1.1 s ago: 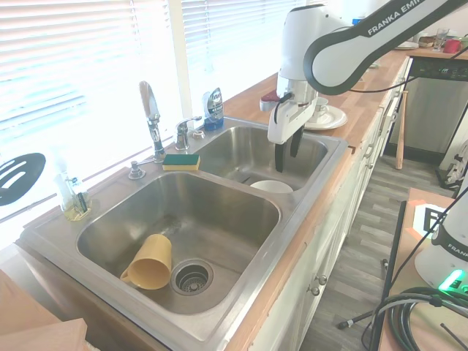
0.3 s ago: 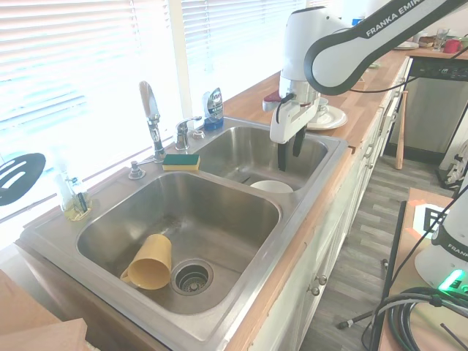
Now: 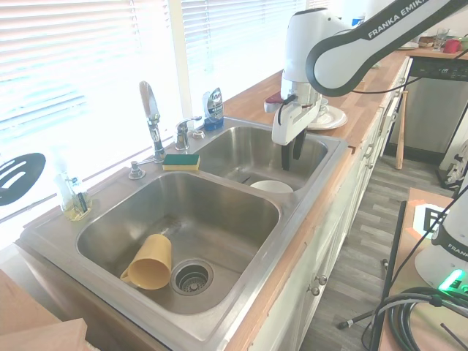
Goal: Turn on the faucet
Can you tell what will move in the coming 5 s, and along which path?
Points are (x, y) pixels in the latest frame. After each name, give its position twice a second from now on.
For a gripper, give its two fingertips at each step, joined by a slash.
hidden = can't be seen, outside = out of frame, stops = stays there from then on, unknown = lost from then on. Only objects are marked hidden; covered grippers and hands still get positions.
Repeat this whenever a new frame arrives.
gripper: (298, 158)/(288, 169) (296, 162)/(291, 167) (284, 159)/(284, 159) (238, 148)/(238, 148) (208, 140)/(208, 140) (202, 135)/(202, 135) (191, 125)/(191, 125) (191, 112)/(191, 112) (197, 118)/(197, 118) (220, 147)/(220, 147) (238, 150)/(238, 150)

